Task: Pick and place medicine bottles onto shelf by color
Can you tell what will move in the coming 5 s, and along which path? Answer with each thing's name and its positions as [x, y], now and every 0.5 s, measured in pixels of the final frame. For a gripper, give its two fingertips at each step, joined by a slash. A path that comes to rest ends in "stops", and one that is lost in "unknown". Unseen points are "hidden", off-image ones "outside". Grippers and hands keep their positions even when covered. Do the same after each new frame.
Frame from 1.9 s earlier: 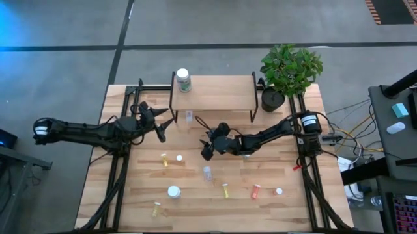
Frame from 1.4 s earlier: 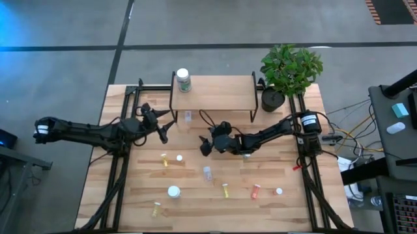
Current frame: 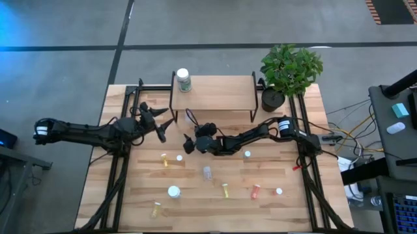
robot's right gripper: [185, 133]/[195, 126] [184, 129]/[195, 123] [187, 122]/[197, 117] [186, 122]/[197, 117] [185, 123]/[196, 118] [184, 119]/[194, 113] [185, 119]/[195, 114] [183, 119]/[193, 114] [187, 119]/[192, 117] [193, 131]/[196, 127] [195, 138]/[197, 133]

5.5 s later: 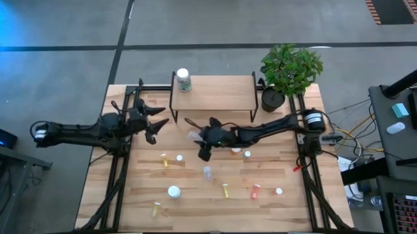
clear bottle with white cap: [195, 136] [197, 134] [198, 134] [197, 135] [197, 135] [197, 136] [198, 137] [198, 138] [196, 135] [192, 129] [183, 124]
robot's left gripper: [166, 109]/[169, 119] [176, 116]/[179, 126] [182, 118]/[184, 128] [183, 120]/[185, 130] [187, 122]/[189, 133] [192, 129]/[194, 140] [193, 132]/[194, 140] [193, 134]/[194, 140] [193, 133]/[194, 139] [189, 125]/[190, 131] [180, 120]/[180, 127]
robot's right gripper: [195, 140]/[197, 135] [198, 136]/[200, 130] [198, 138]/[200, 132] [196, 139]/[198, 134] [196, 139]/[197, 134] [196, 141]/[197, 136] [196, 141]/[197, 136] [195, 142]/[197, 136] [195, 141]/[197, 135] [197, 140]/[199, 130] [201, 133]/[202, 120]

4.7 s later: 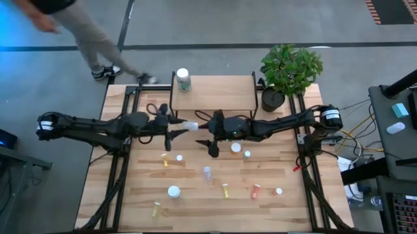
clear bottle with white cap: [190, 126] [178, 122] [185, 122] [190, 123] [191, 124] [191, 124] [192, 117] [192, 104] [190, 96] [186, 95] [184, 95]
robot's left gripper: [187, 122]/[188, 129] [177, 119]/[177, 126] [184, 119]/[184, 126] [188, 120]/[188, 127] [190, 122]/[190, 129] [191, 122]/[191, 129] [188, 119]/[189, 127] [172, 106]/[177, 114] [167, 107]/[173, 114] stops
robot's right gripper: [196, 139]/[199, 127] [202, 129]/[203, 117] [195, 131]/[197, 118] [195, 130]/[196, 118] [195, 129]/[196, 118] [195, 126]/[196, 121] [196, 124]/[196, 118] [191, 110]/[193, 105] [189, 97]/[192, 92] [186, 98]/[188, 93] [184, 98]/[186, 93]

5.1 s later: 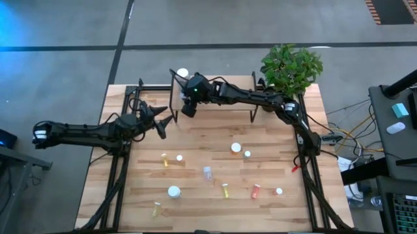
clear bottle with white cap: [184, 96] [185, 94] [191, 92] [198, 93] [197, 94] [196, 94] [196, 94] [195, 94] [195, 95] [195, 96] [194, 99]
robot's left gripper: [168, 108]/[173, 115] [168, 108]/[174, 115] [169, 108]/[174, 115] [169, 107]/[174, 115] [169, 108]/[174, 115] [169, 108]/[175, 115] [170, 108]/[175, 116] [170, 109]/[175, 116] [171, 109]/[175, 117] [172, 110]/[177, 118] [180, 105]/[184, 114]
robot's right gripper: [184, 99]/[187, 93] [183, 98]/[187, 91] [187, 98]/[190, 91] [200, 95]/[203, 88] [196, 98]/[201, 90] [198, 98]/[201, 93] [197, 98]/[200, 93] [196, 97]/[199, 92] [197, 97]/[199, 93] [196, 100]/[198, 96] [194, 103]/[197, 98]

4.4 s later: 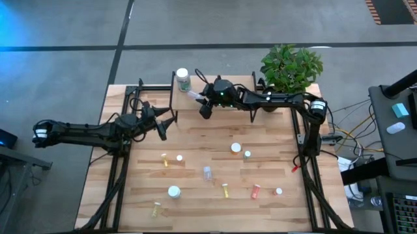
clear bottle with white cap: [195, 96] [194, 99] [194, 102] [193, 105] [192, 105] [192, 106] [192, 107] [192, 107] [192, 107] [189, 106] [186, 103]
robot's left gripper: [171, 109]/[176, 117] [178, 106]/[183, 115] [187, 101]/[191, 110] [189, 101]/[191, 110] [188, 102]/[190, 109] [188, 102]/[190, 109] [189, 104]/[191, 110] [189, 104]/[191, 110] [189, 104]/[190, 109] [187, 102]/[189, 106] [186, 100]/[189, 104]
robot's right gripper: [197, 99]/[199, 95] [194, 103]/[196, 98] [194, 104]/[196, 99] [193, 108]/[195, 103] [193, 107]/[195, 103] [193, 109]/[194, 104] [192, 110]/[194, 105] [192, 110]/[194, 105] [192, 110]/[193, 105] [192, 107]/[195, 99] [201, 105]/[203, 94]

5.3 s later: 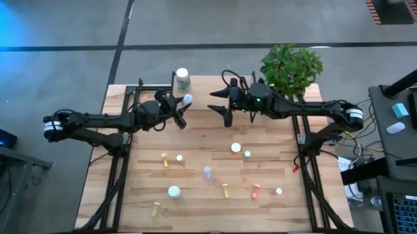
clear bottle with white cap: [186, 101] [183, 96] [179, 91] [176, 91] [186, 93] [186, 95] [187, 95] [187, 95] [189, 92] [184, 96] [183, 95]
robot's left gripper: [187, 98]/[190, 103] [184, 97]/[187, 101] [180, 90]/[184, 93] [177, 90]/[181, 93] [187, 91]/[191, 95] [188, 93]/[191, 97] [189, 94]/[192, 98] [189, 97]/[195, 105] [169, 92]/[177, 101] [162, 92]/[170, 101] [165, 93]/[173, 103]
robot's right gripper: [208, 105]/[210, 95] [212, 106]/[214, 96] [212, 107]/[214, 97] [212, 107]/[214, 96] [201, 102]/[204, 94] [185, 99]/[188, 90] [184, 97]/[186, 91] [184, 97]/[186, 91] [185, 93]/[188, 87] [181, 95]/[183, 90] [180, 94]/[183, 89]

